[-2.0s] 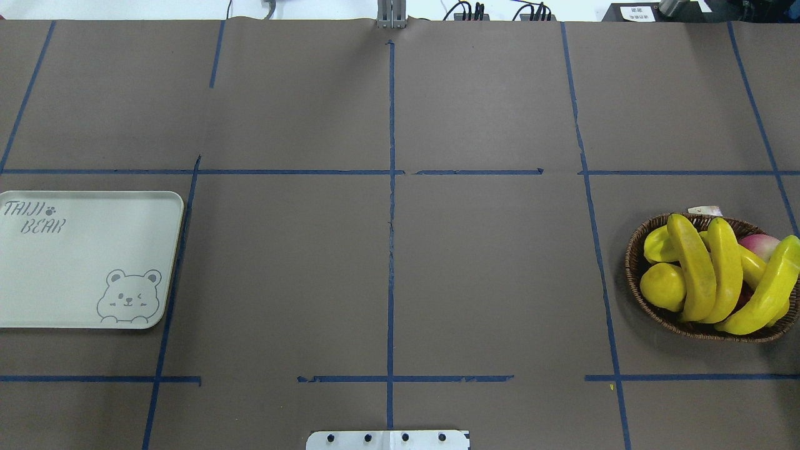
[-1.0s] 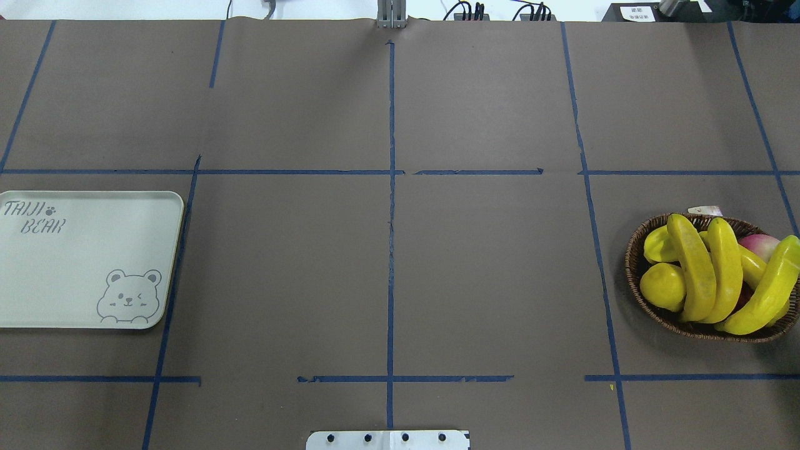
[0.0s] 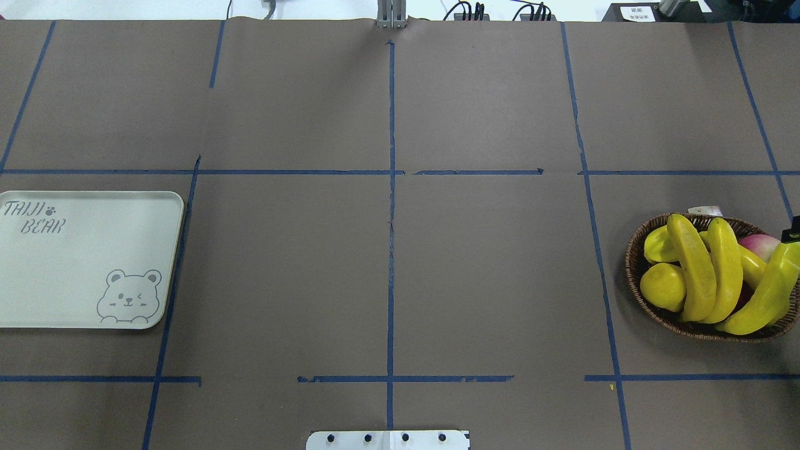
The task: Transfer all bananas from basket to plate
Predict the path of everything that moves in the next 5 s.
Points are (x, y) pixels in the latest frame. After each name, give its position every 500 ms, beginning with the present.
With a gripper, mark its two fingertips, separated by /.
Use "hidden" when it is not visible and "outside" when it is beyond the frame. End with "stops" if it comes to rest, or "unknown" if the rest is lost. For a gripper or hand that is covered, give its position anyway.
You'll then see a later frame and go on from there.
greenish-yellow banana: (770, 292) (770, 292) (770, 292) (772, 293) (774, 298) (766, 295) (723, 279) (631, 260) (525, 264) (442, 265) (406, 260)
robot's left gripper: outside outside outside outside outside outside outside outside (53, 159)/(88, 174) (169, 177)/(199, 188) (271, 218)/(299, 237)
robot's right gripper: (790, 236)/outside (765, 251)/outside (764, 265)/outside (766, 266)/(790, 271) (765, 271)/(787, 276) (763, 274)/(783, 278) (716, 242)/(734, 246) (628, 221)/(646, 227) (519, 225)/(536, 232) (439, 229)/(458, 237) (399, 221)/(418, 230)

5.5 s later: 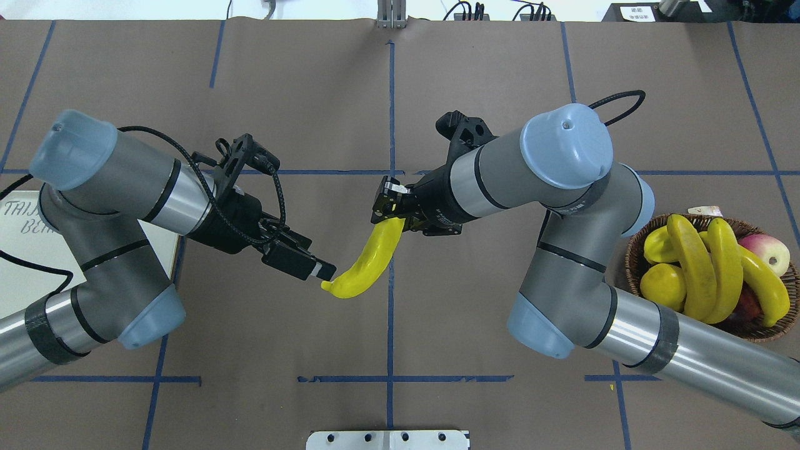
greenish-yellow banana: (372, 256) (364, 263) (360, 266) (360, 266) (358, 267) (357, 264) (323, 252) (274, 236) (215, 218) (116, 198) hidden
robot's left gripper: (309, 246)/(332, 271) (330, 269)/(350, 296) (341, 284)/(358, 309) (349, 292)/(358, 306) (347, 292)/(357, 305) (347, 292)/(356, 304) (330, 281)/(340, 291) (264, 254)/(277, 260) (182, 226)/(197, 229) (58, 210)/(76, 213) outside
robot's right gripper: (376, 218)/(395, 227) (364, 224)/(384, 233) (359, 227)/(379, 237) (359, 229)/(379, 238) (356, 227)/(383, 239) (348, 218)/(396, 240) (355, 211)/(402, 235) (390, 200)/(436, 225) (428, 204)/(479, 224) (463, 213)/(517, 226) (465, 216)/(519, 228)

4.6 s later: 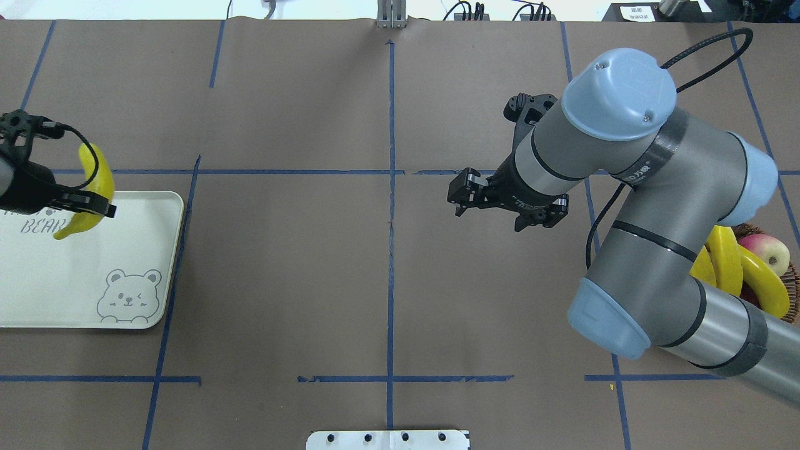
greenish-yellow banana: (96, 195) hidden (0, 222) (8, 238) (13, 240) (22, 241) stops
robot's left gripper: (28, 214)/(47, 216) outside outside/(7, 233) (7, 251)/(26, 253) (8, 254)/(30, 257) (7, 251)/(49, 257) (16, 248)/(57, 256) stops
robot's right gripper: (464, 214)/(518, 227) (465, 216)/(519, 228) (464, 216)/(519, 228) (465, 217)/(519, 229) (464, 218)/(518, 230) (489, 229)/(543, 236) (572, 263)/(625, 262) (643, 275)/(693, 263) (666, 266)/(711, 248) (671, 264)/(711, 248) (666, 265)/(700, 250)

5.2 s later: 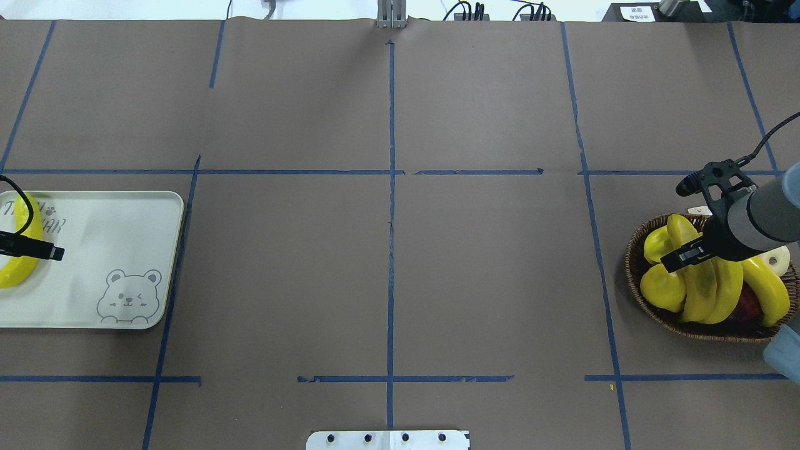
yellow banana: (695, 266) (698, 262) (690, 257) (631, 240) (562, 246) (500, 253) (459, 257) (420, 263) (387, 268) stops
robot's left gripper: (19, 247)/(61, 255) (20, 247)/(61, 255) (24, 245)/(65, 253) (58, 232)/(98, 233) (116, 220)/(154, 218) (247, 231)/(282, 232) (317, 267)/(354, 275) (349, 295)/(385, 311) (355, 297)/(386, 319) (358, 303)/(386, 325) (367, 310)/(384, 323)
robot's right gripper: (668, 265)/(698, 252) (676, 260)/(696, 251) (669, 252)/(688, 245) (616, 230)/(635, 228) (552, 235)/(569, 237) (484, 238)/(500, 243) (425, 242)/(442, 248) (388, 246)/(406, 253) (375, 254)/(393, 260) (370, 254)/(388, 261) (368, 254)/(386, 261)

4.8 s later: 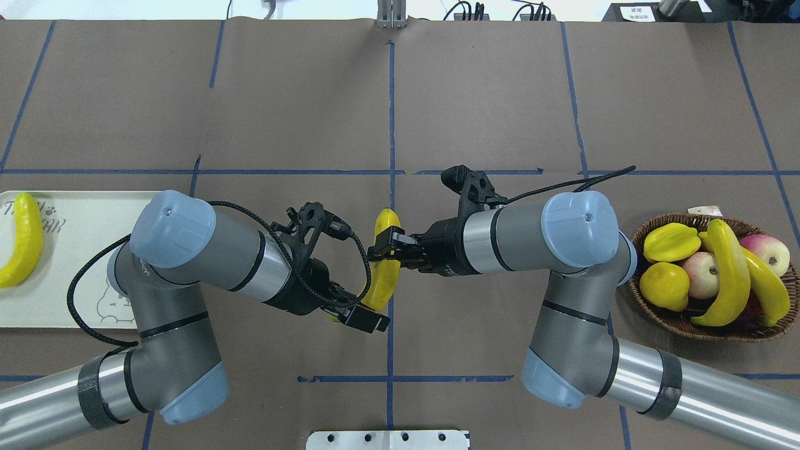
yellow banana: (384, 270) (382, 273) (379, 285) (378, 285) (358, 270) (327, 247) (252, 229) (157, 213) (46, 203) (50, 206) (54, 211)
robot's left gripper: (362, 307)/(386, 325) (367, 311)/(383, 323) (368, 312)/(381, 323) (366, 311)/(380, 322) (356, 300)/(370, 309) (310, 262)/(324, 266) (232, 217)/(248, 220) (118, 223)/(138, 224) (49, 221)/(72, 219) (58, 222)/(78, 220) (52, 234)/(70, 235)
robot's right gripper: (369, 254)/(387, 261) (368, 253)/(386, 260) (364, 244)/(396, 258) (364, 234)/(404, 253) (376, 225)/(416, 245) (401, 217)/(444, 238) (423, 227)/(471, 245) (442, 240)/(495, 253) stops

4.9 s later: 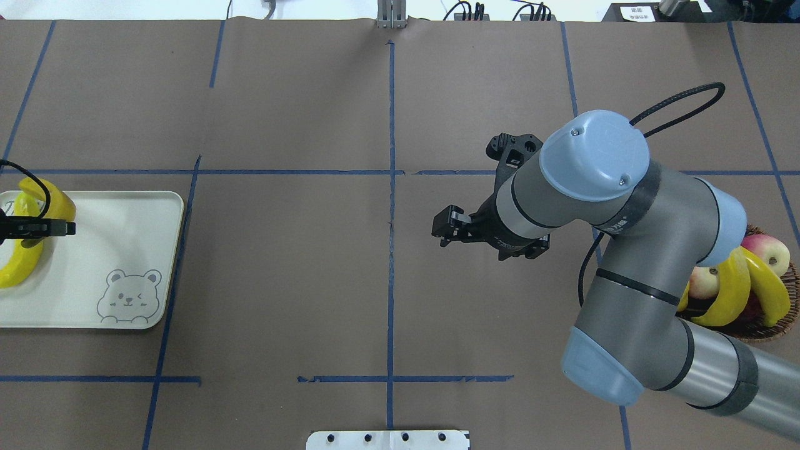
yellow banana: (52, 207) (58, 224) (64, 239) (67, 247) stops
robot's left gripper: (52, 231)/(71, 232) (58, 247)/(76, 250) (56, 264)/(73, 269) (44, 263)/(81, 272) (79, 235)/(121, 241) (130, 238)/(173, 244) (145, 240)/(187, 245) stops
robot's right gripper: (444, 242)/(497, 254) (444, 242)/(497, 254) (443, 243)/(496, 255) (451, 241)/(505, 252) (522, 260)/(576, 261) (633, 289)/(688, 280) (690, 297)/(743, 288) (699, 286)/(748, 282) (713, 294)/(763, 291) (710, 298)/(757, 295) (710, 299)/(742, 297)

